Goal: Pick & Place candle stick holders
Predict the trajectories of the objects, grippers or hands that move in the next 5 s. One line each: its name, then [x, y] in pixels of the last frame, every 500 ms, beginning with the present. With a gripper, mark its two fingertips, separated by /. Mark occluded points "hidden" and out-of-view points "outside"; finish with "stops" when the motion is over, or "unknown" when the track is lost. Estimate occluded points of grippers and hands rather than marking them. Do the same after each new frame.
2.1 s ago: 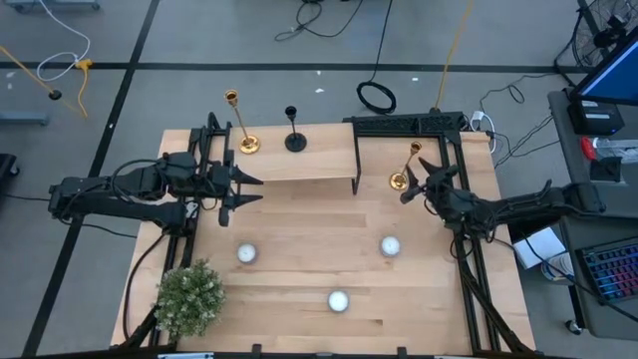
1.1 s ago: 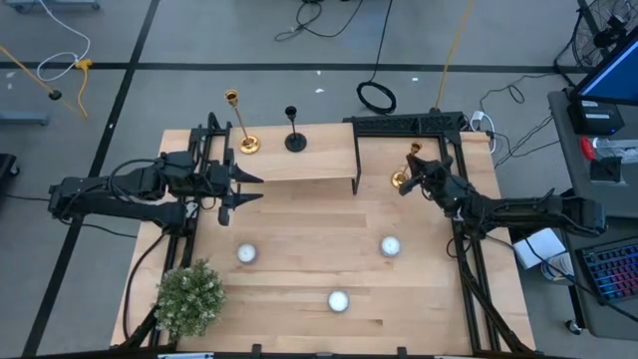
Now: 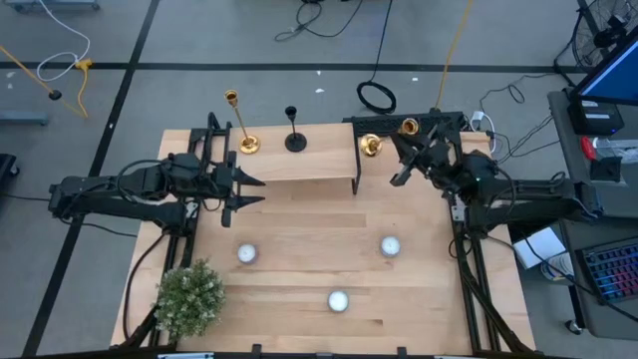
gold candlestick holder: [389, 137] [369, 130] [350, 124] [338, 120] stops
robot's left gripper: [265, 185]/[264, 198] [267, 183]/[266, 196] [267, 184]/[266, 197] [267, 184]/[266, 197] [267, 184]/[266, 197] [265, 189]/[264, 201] [257, 224]/[255, 236] [245, 235]/[245, 246] [245, 234]/[246, 245] [245, 234]/[246, 245] [244, 243]/[244, 243]
robot's right gripper: [392, 129]/[393, 128] [352, 110]/[353, 109] [338, 107]/[339, 106] [338, 108]/[339, 106] [338, 108]/[342, 103] [341, 112]/[346, 105] [332, 165]/[335, 157] [333, 181]/[335, 173] stops

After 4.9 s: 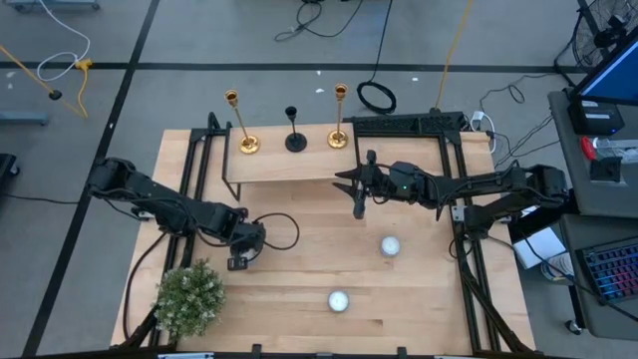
white votive candle: [247, 253] [254, 256] [256, 238] [256, 217] [251, 190] [247, 163] stops
robot's left gripper: [244, 242]/[244, 244] [254, 246]/[254, 246] [268, 236]/[268, 237] [253, 183]/[253, 183] [245, 157]/[245, 157] [241, 152]/[241, 152] [243, 155]/[243, 155] [245, 150]/[247, 156] [243, 161]/[244, 167] [250, 188]/[249, 195] [263, 203]/[263, 210]
robot's right gripper: [334, 180]/[336, 173] [334, 180]/[336, 173] [334, 180]/[336, 173] [334, 181]/[336, 174] [334, 181]/[336, 174] [334, 181]/[336, 174] [334, 181]/[336, 174] [334, 181]/[336, 174] [334, 211]/[333, 202] [334, 265]/[331, 252] [341, 279]/[340, 267]

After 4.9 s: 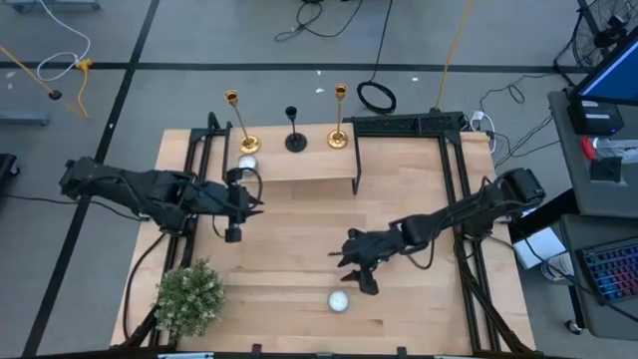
white votive candle: [338, 301] [338, 301] [338, 301] [341, 298] [343, 291] [332, 261] [315, 216] [298, 171] [294, 162] stops
robot's right gripper: [340, 277]/[338, 265] [339, 295]/[338, 283] [340, 292]/[341, 280] [341, 292]/[342, 282] [341, 281]/[341, 281] [327, 250]/[327, 250] [302, 167]/[302, 167] [299, 149]/[299, 149] [297, 151]/[299, 147] [296, 163]/[299, 155] [334, 206]/[336, 197]

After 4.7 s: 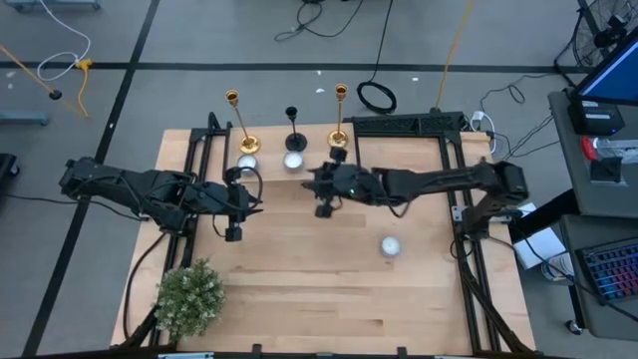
white votive candle: [390, 246] [390, 246] [390, 246] [390, 246] [388, 246] [367, 234] [340, 200] [338, 158] [335, 162] stops
robot's right gripper: [305, 178]/[308, 169] [354, 219]/[356, 210] [392, 244]/[394, 236] [400, 237]/[403, 230] [400, 233]/[401, 231] [368, 228]/[368, 228] [335, 188]/[335, 188] [344, 145]/[344, 145] [340, 152]/[340, 152] [339, 155]/[341, 150] [336, 152]/[339, 146]

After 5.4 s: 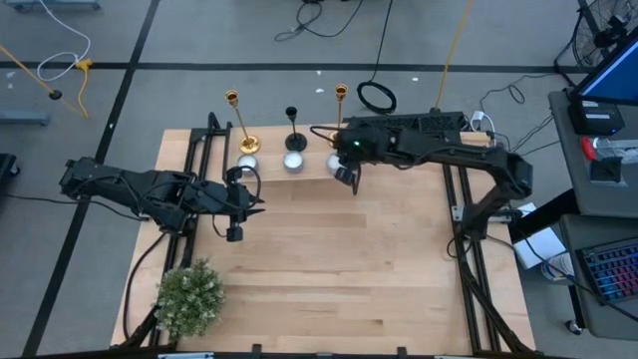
robot's left gripper: [263, 201]/[264, 208] [253, 195]/[254, 203] [228, 182]/[228, 189] [241, 205]/[240, 212] [244, 214]/[242, 221] [244, 215]/[243, 222] [248, 211]/[248, 218] stops
robot's right gripper: [336, 153]/[339, 146] [351, 186]/[352, 179] [378, 215]/[376, 208] [401, 223]/[400, 217] [406, 229]/[404, 223] [408, 229]/[406, 223] [406, 231]/[404, 224] stops

